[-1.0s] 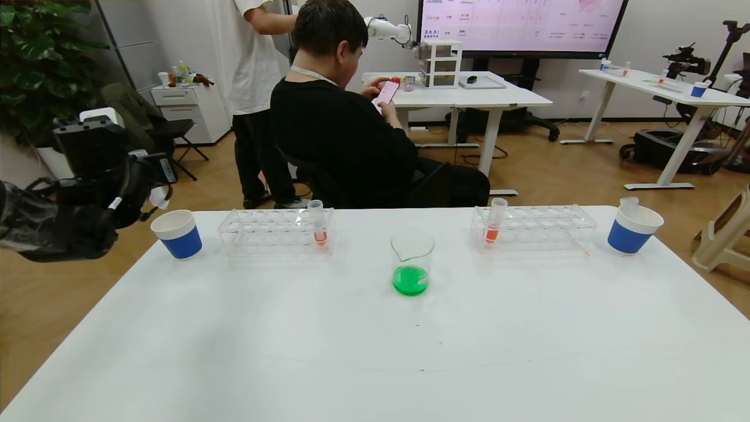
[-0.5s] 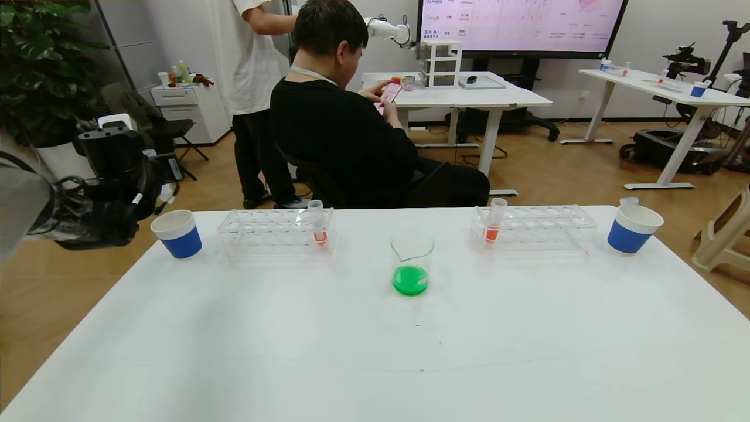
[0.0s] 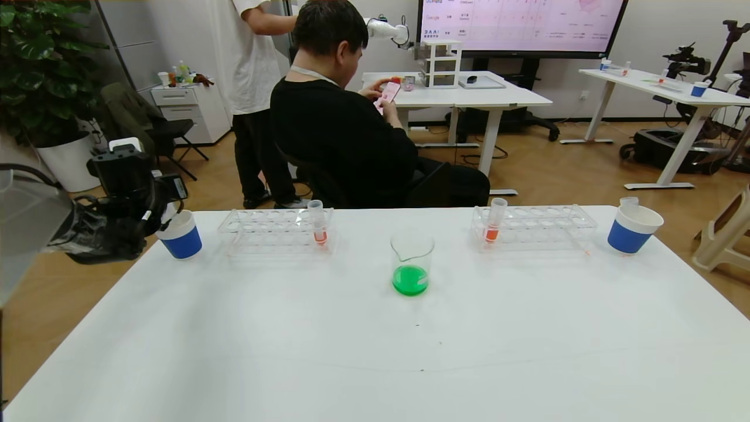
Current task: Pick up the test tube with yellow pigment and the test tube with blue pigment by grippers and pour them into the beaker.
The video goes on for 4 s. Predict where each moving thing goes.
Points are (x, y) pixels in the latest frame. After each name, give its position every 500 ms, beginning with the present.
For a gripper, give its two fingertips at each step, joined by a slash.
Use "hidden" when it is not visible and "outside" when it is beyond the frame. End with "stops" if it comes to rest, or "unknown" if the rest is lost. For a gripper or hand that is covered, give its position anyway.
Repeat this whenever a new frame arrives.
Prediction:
empty clear test tube: (165, 202) (178, 223) (182, 227) stops
black robot gripper: (155, 192)/(172, 189) (167, 215)/(186, 211) (165, 218)/(195, 212) (142, 192)/(183, 187) (120, 165)/(171, 163) (98, 141)/(159, 140) outside outside outside

